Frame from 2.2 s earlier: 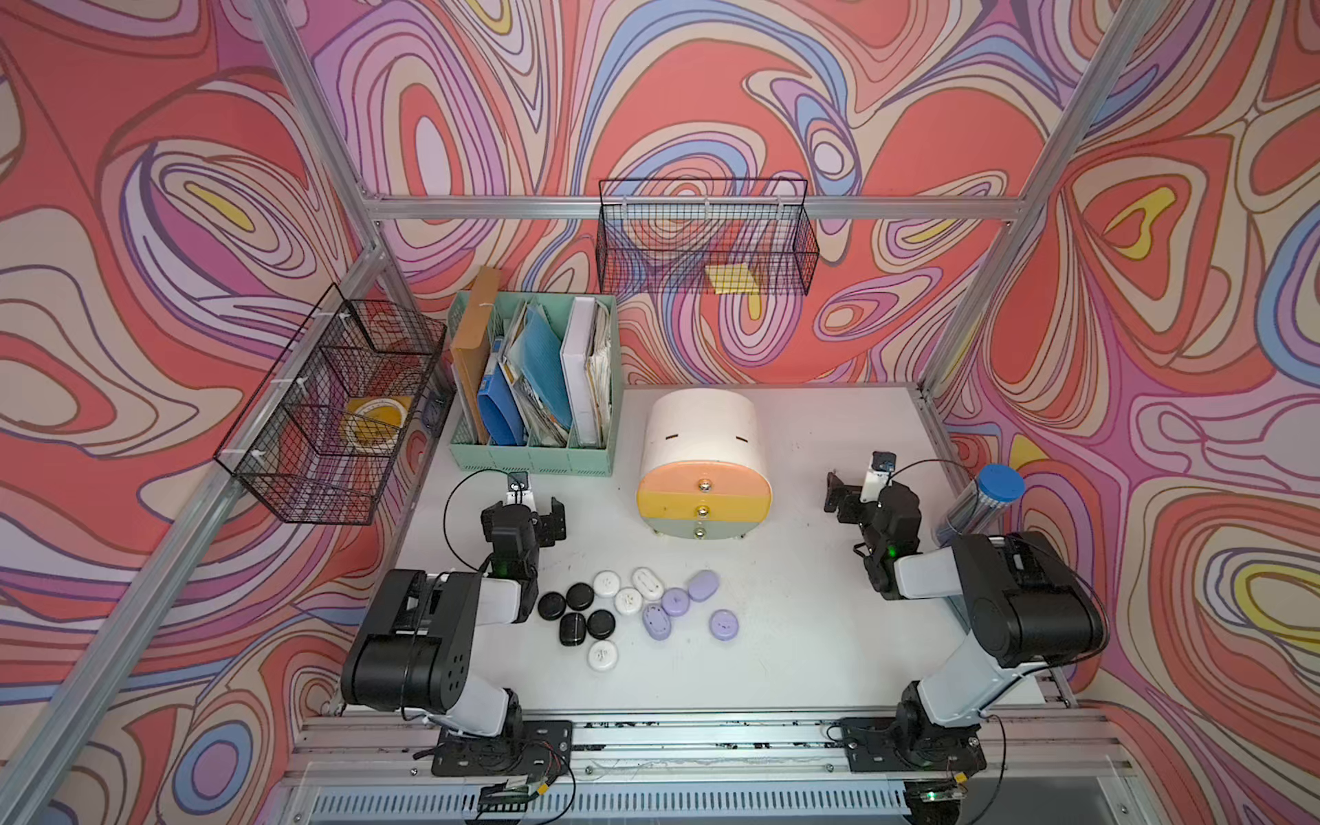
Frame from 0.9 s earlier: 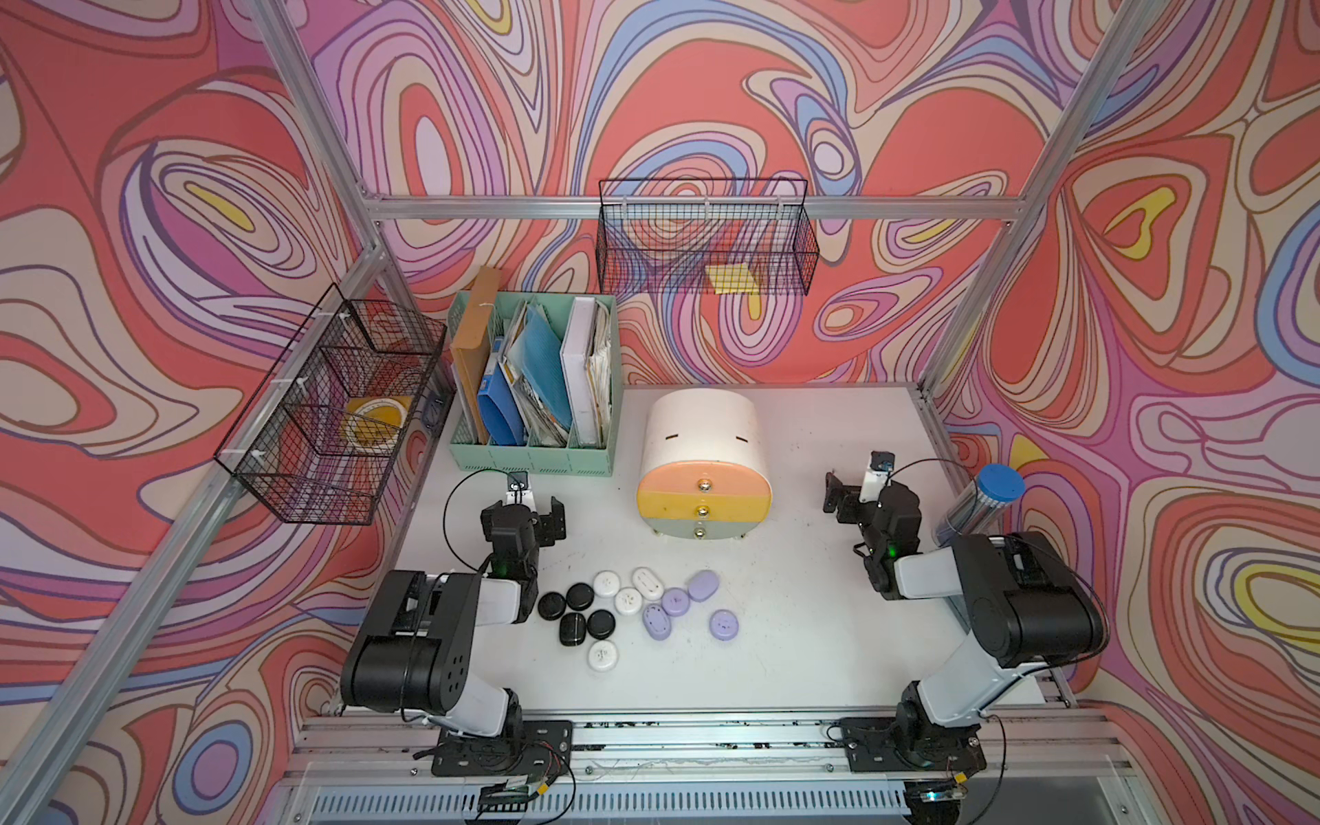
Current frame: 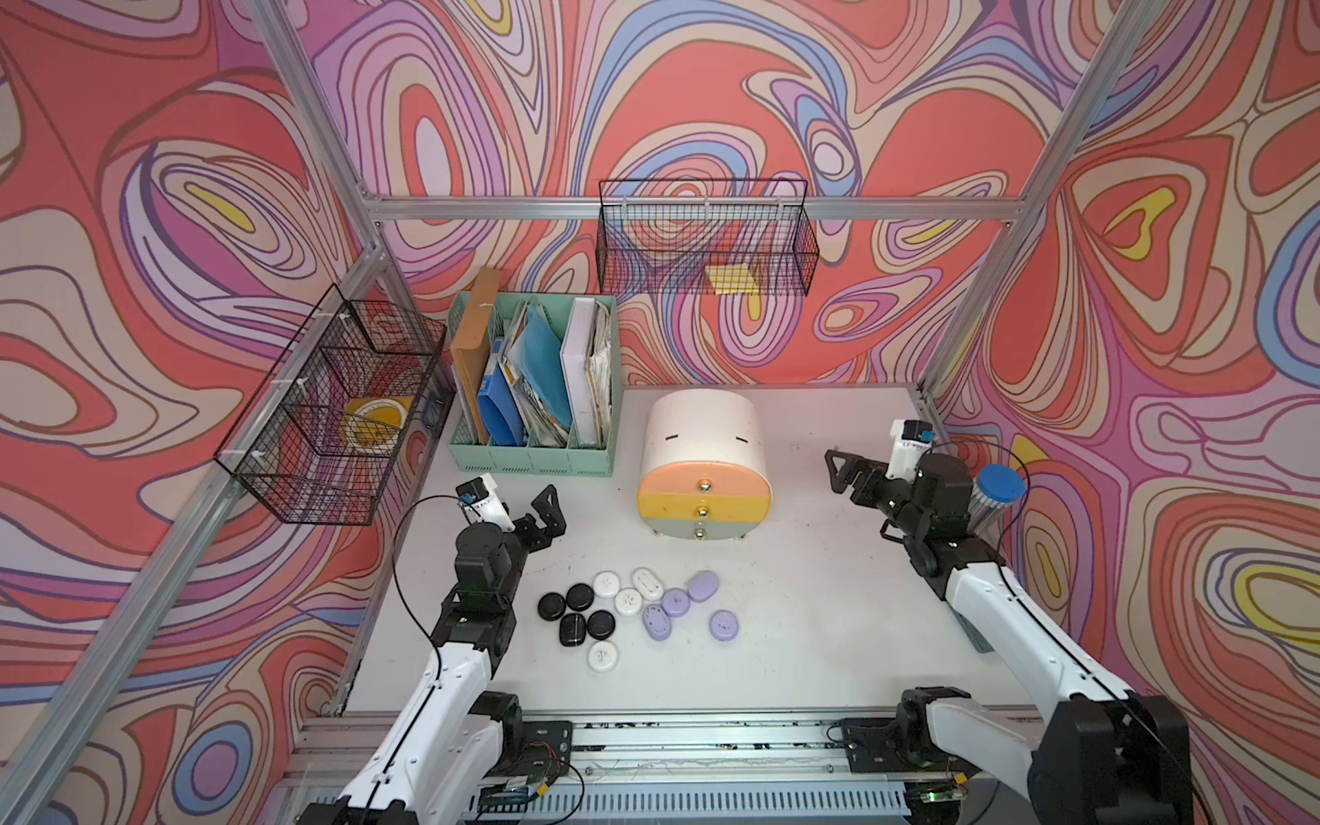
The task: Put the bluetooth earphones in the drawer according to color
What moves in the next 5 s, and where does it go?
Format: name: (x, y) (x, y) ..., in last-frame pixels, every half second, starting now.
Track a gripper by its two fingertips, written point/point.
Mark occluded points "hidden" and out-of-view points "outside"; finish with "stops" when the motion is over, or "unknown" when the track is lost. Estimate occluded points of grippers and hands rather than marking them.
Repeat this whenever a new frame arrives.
white rounded drawer cabinet: (703, 462) (703, 462) (703, 462) (703, 462) (699, 452) (694, 440) stops
orange drawer: (703, 474) (703, 474) (703, 474) (703, 474) (704, 464) (705, 450) (705, 448) (704, 445) (703, 443) (706, 445) (719, 461)
robot's left gripper: (508, 504)/(553, 488) (550, 517)/(589, 506) (553, 535)/(587, 516) (567, 538)/(598, 518) (586, 536)/(617, 519) stops
robot's right gripper: (830, 454)/(872, 464) (806, 493)/(838, 504) (773, 514)/(798, 517) (739, 547)/(769, 541) (736, 521)/(765, 518) (741, 478)/(774, 480) (734, 464)/(764, 465) (706, 457)/(722, 457) (706, 444)/(717, 445) (715, 456)/(726, 457) (737, 491)/(748, 492)

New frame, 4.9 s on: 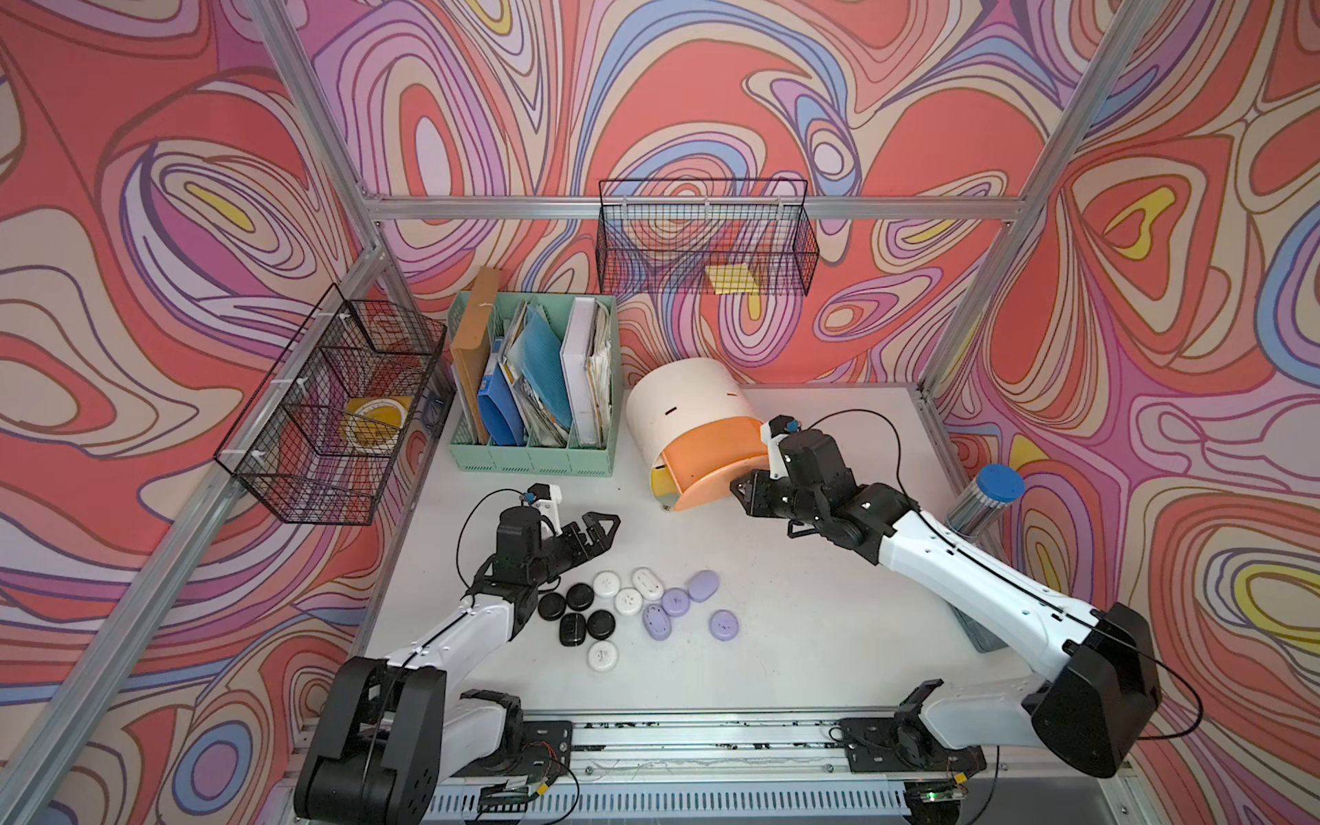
robot's right gripper: (735, 485)/(745, 486) (737, 498)/(758, 500) (743, 545)/(780, 545) (716, 625)/(752, 614) (713, 640)/(745, 628) (718, 637)/(746, 626) (725, 631)/(743, 624) (747, 582)/(769, 579) (719, 612)/(760, 601) (717, 617)/(741, 610) (716, 613)/(736, 607)

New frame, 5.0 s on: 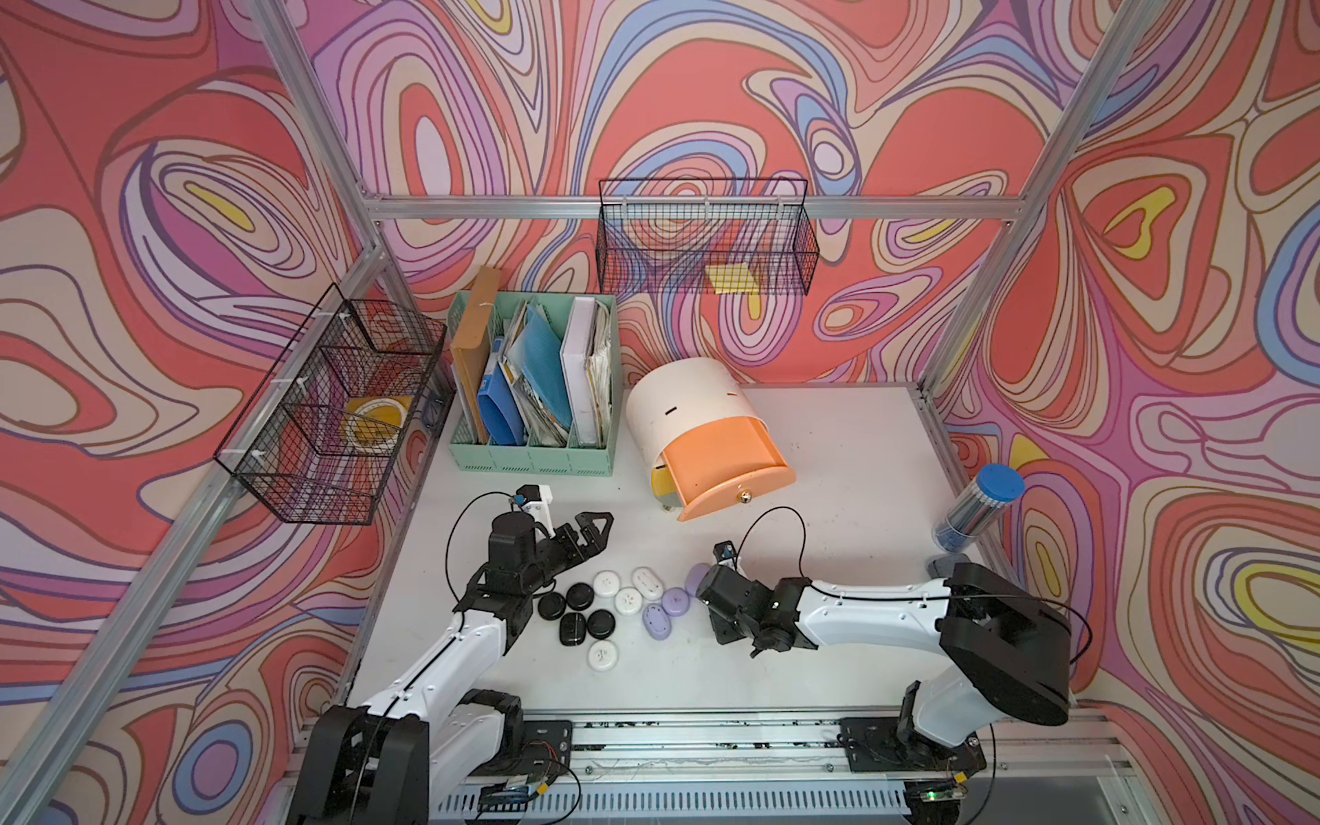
robot's right gripper: (716, 613)/(736, 607) (713, 611)/(748, 600) (710, 601)/(735, 594) (723, 592)/(741, 587) (725, 574)/(766, 567) (710, 583)/(750, 571) (709, 577)/(738, 568) (714, 576)/(738, 570) (757, 549)/(785, 549) (794, 483)/(825, 485) (742, 430)/(770, 428)

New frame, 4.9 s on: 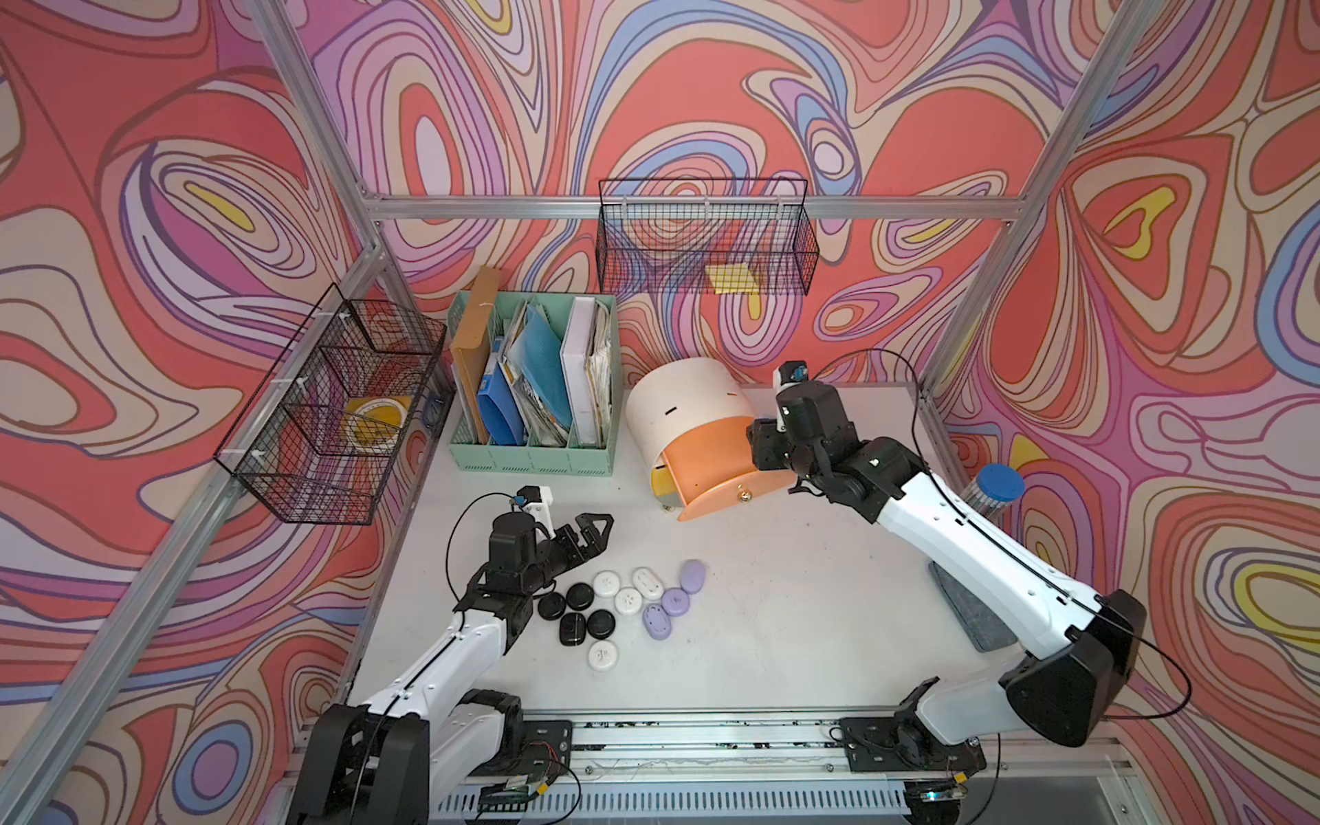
robot's left gripper: (578, 537)/(611, 520) (582, 542)/(616, 527) (604, 568)/(641, 560) (606, 614)/(643, 612) (617, 634)/(659, 642) (634, 626)/(673, 634) (642, 623)/(662, 627) (632, 615)/(665, 622) (637, 614)/(670, 619) (646, 606)/(667, 609) (642, 574)/(665, 578)
robot's right gripper: (752, 431)/(781, 429) (729, 436)/(764, 433) (744, 434)/(798, 429) (781, 499)/(835, 497) (786, 525)/(838, 526) (783, 526)/(834, 529) (782, 529)/(833, 532) (781, 537)/(832, 540) (781, 540)/(831, 544) (780, 541)/(830, 545) (766, 558)/(813, 559)

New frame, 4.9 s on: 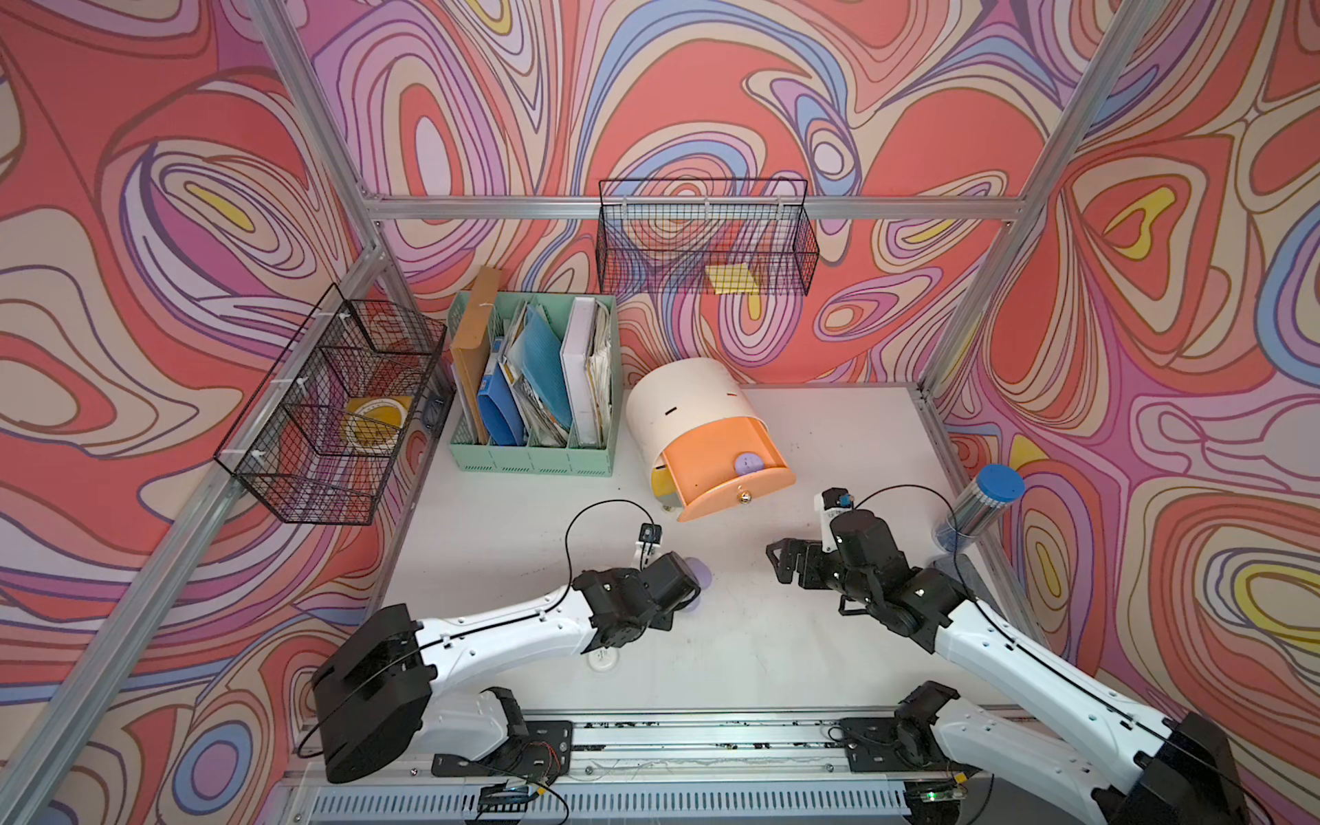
oval purple earphone case: (697, 571) (697, 571) (697, 571) (697, 571) (697, 571) (694, 575) (689, 581) (684, 587) (661, 568) (636, 517) (676, 466)
round purple earphone case: (685, 596) (685, 596) (685, 596) (685, 596) (685, 596) (680, 599) (672, 604) (664, 609) stops
robot's left gripper: (640, 589)/(663, 593) (650, 503)/(675, 507) (702, 445)/(727, 451) (693, 447)/(740, 458) (618, 499)/(674, 507) (584, 535)/(640, 540) (581, 529)/(637, 532) (577, 530)/(633, 533) (558, 537)/(610, 529) stops
robot's right gripper: (771, 549)/(818, 551) (754, 579)/(793, 578) (746, 579)/(782, 575) (738, 587)/(771, 581) (722, 595)/(751, 582) (702, 595)/(729, 580) (680, 583)/(706, 568) (675, 593)/(693, 581) (654, 581)/(672, 567) (620, 530)/(640, 514) (667, 474)/(689, 464)

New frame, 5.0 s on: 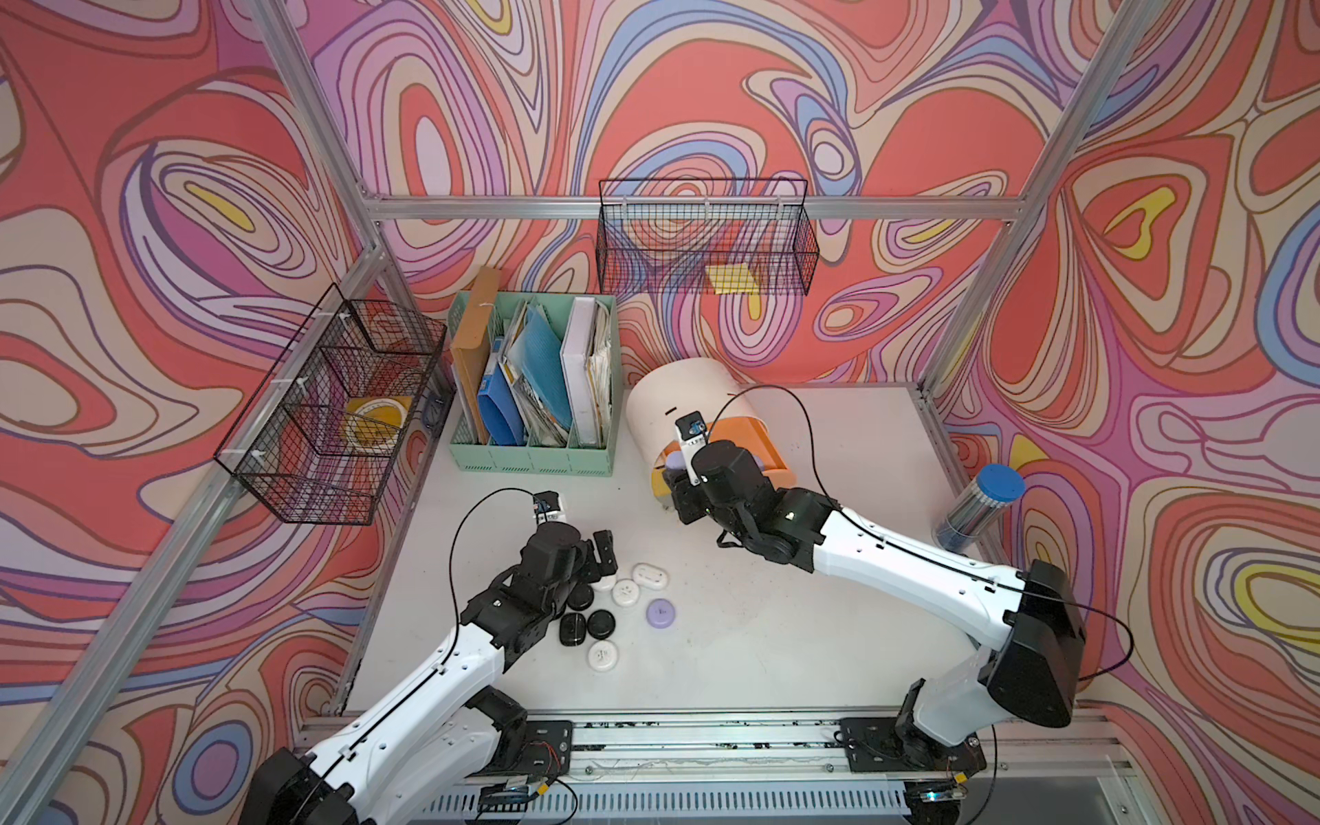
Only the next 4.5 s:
oval purple earphone case: (676, 466) hidden (695, 443) (689, 461) stops
round purple earphone case: (660, 613) (660, 613) (660, 613) (660, 613) (660, 613) (660, 613) (658, 614) (658, 615) (655, 605) (632, 555)
robot's right gripper: (667, 474)/(689, 464) (689, 449)/(720, 439) (677, 466)/(712, 451) (648, 556)/(678, 528) (649, 608)/(677, 579) (655, 638)/(680, 609) (645, 630)/(667, 606) (643, 622)/(662, 603) (653, 627)/(673, 607) (616, 563)/(639, 542)

